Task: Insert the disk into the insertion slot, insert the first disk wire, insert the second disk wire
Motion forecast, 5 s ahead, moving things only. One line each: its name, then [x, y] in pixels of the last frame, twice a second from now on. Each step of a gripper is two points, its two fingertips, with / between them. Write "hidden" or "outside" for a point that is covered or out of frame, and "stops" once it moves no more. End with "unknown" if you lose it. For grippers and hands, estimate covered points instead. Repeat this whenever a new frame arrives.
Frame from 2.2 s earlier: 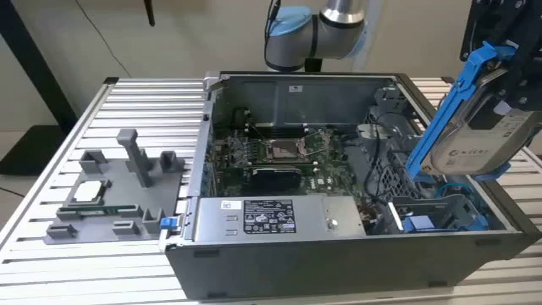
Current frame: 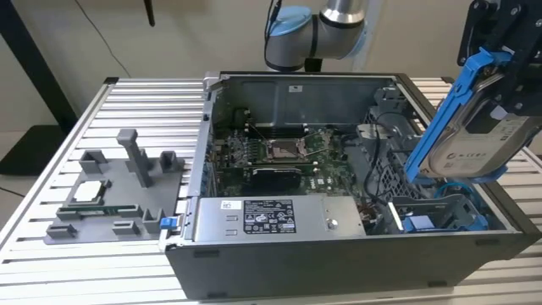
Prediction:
hard disk in blue caddy: [483, 123] [480, 125] [478, 128] [475, 131] [473, 135] [470, 139] [468, 143] [465, 147] [463, 151] [462, 155] [462, 159]
gripper: [469, 124]/[469, 124] [467, 126]/[467, 126] [465, 129]/[465, 129] [464, 132]/[464, 132] [462, 135]/[462, 135] [460, 138]/[460, 138] [457, 142]/[457, 142] [454, 146]/[454, 146] [452, 151]/[452, 151] [451, 155]/[451, 155] [451, 159]/[451, 159]

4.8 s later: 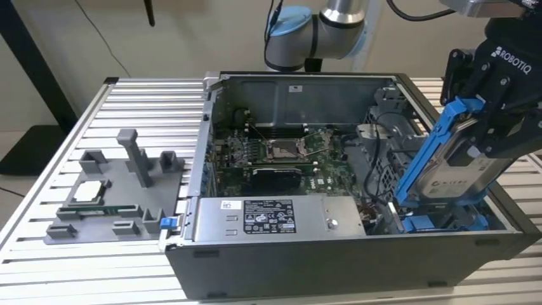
hard disk in blue caddy: [462, 158] [463, 161] [463, 164] [462, 166] [461, 168] [460, 169] [459, 171] [457, 174] [454, 178] [451, 181] [451, 182]
gripper: [451, 157]/[451, 157] [451, 161]/[451, 161] [451, 164]/[451, 164] [451, 167]/[451, 167] [449, 169]/[449, 169] [447, 170]/[447, 170] [446, 170]/[446, 170] [444, 173]/[444, 173] [440, 177]/[440, 177] [437, 180]/[437, 180] [436, 181]/[436, 181]

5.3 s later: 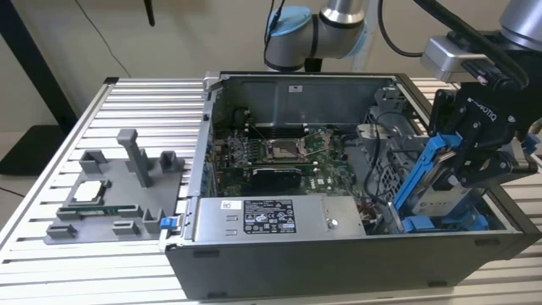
hard disk in blue caddy: [451, 182] [451, 183] [441, 195] [418, 225] stops
gripper: [436, 181]/[436, 181] [436, 182]/[436, 182] [426, 151]/[460, 203] [426, 151]/[460, 203] [426, 150]/[461, 202] [428, 145]/[463, 197] [427, 138]/[463, 189] [428, 134]/[463, 183] [426, 127]/[459, 172] [421, 123]/[453, 167] [416, 125]/[446, 168]

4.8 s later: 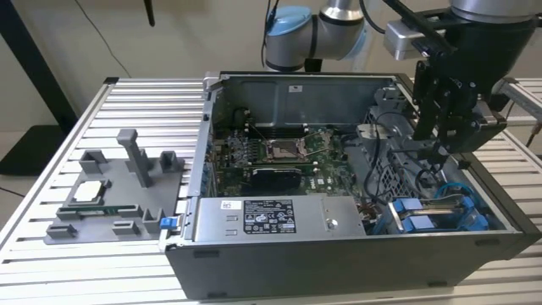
black disk wire: [424, 155] [424, 155] [424, 155] [424, 155] [424, 155] [424, 155] [425, 156] [426, 160] [428, 164] [431, 170] [432, 171]
gripper: [418, 124]/[448, 167] [416, 125]/[446, 169] [415, 126]/[444, 169] [425, 153]/[425, 153] [424, 153]/[424, 153] [424, 153]/[424, 153] [425, 154]/[425, 154] [425, 157]/[425, 157] [429, 164]/[429, 164] [436, 173]/[436, 173] [443, 178]/[443, 178]

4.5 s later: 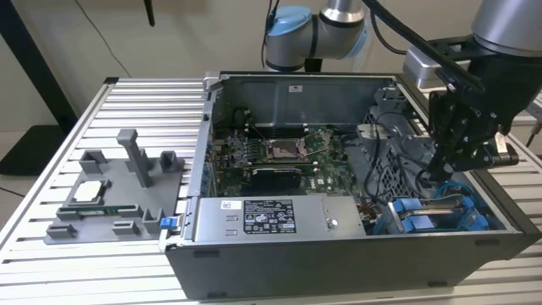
gripper: [436, 173]/[436, 173] [443, 178]/[443, 178] [447, 182]/[447, 182] [447, 182]/[447, 182] [447, 182]/[447, 182] [447, 182]/[447, 182] [445, 184]/[445, 184] [446, 186]/[446, 186] [448, 187]/[448, 187] [453, 189]/[453, 189] [452, 191]/[452, 191]

